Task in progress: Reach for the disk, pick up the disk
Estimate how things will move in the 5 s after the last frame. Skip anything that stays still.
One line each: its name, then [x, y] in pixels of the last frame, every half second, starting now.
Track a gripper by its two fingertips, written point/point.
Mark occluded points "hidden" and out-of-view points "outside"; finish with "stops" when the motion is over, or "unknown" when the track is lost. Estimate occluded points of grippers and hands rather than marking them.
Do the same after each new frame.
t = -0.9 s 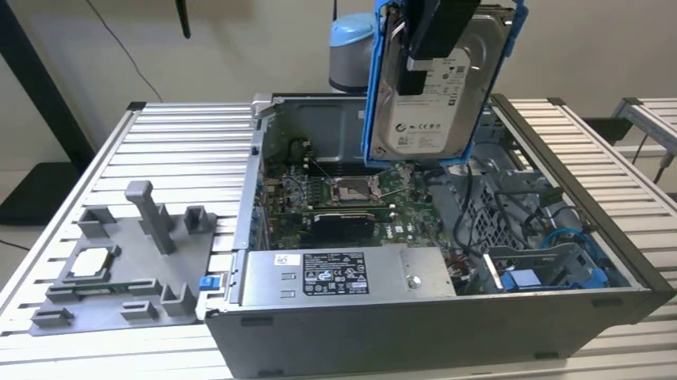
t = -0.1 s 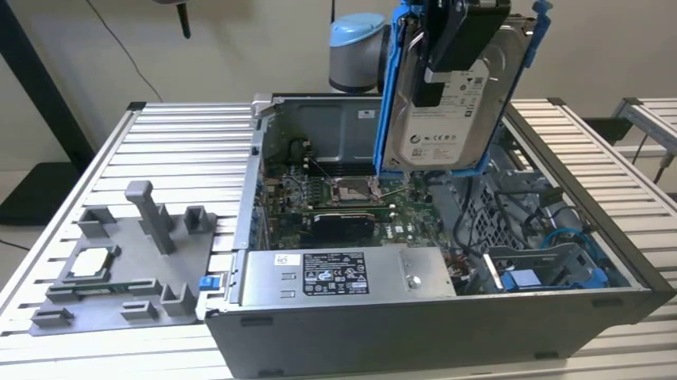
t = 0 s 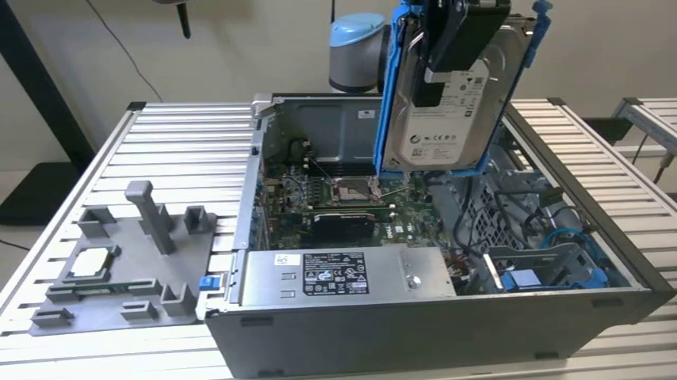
hard drive in blue caddy: [452, 95] [464, 102] [476, 108] [488, 114] [498, 120] [509, 126] [524, 133] [539, 141] [555, 148] [570, 155] [583, 161]
gripper: [438, 124]/[438, 124] [447, 131]/[447, 131] [456, 137]/[456, 137] [465, 143]/[465, 143] [473, 149]/[473, 149] [483, 155]/[483, 155] [496, 162]/[496, 162] [509, 168]/[509, 168] [523, 175]/[523, 175] [539, 181]/[539, 181] [554, 187]/[554, 187]

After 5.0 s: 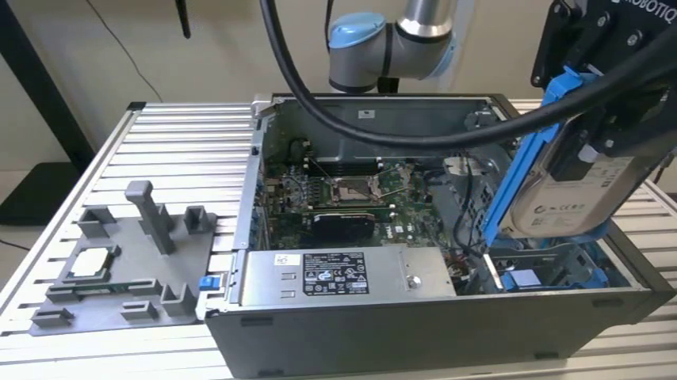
hard drive in blue caddy: [583, 161] [590, 164] [593, 166] [594, 168] [592, 176] [590, 184] [588, 191] [588, 197] [586, 201] [584, 204] [586, 206]
gripper: [554, 187]/[554, 187] [561, 189]/[561, 189] [561, 190]/[561, 190] [562, 192]/[562, 192] [561, 199]/[561, 199] [562, 205]/[562, 205] [564, 210]/[564, 210] stops

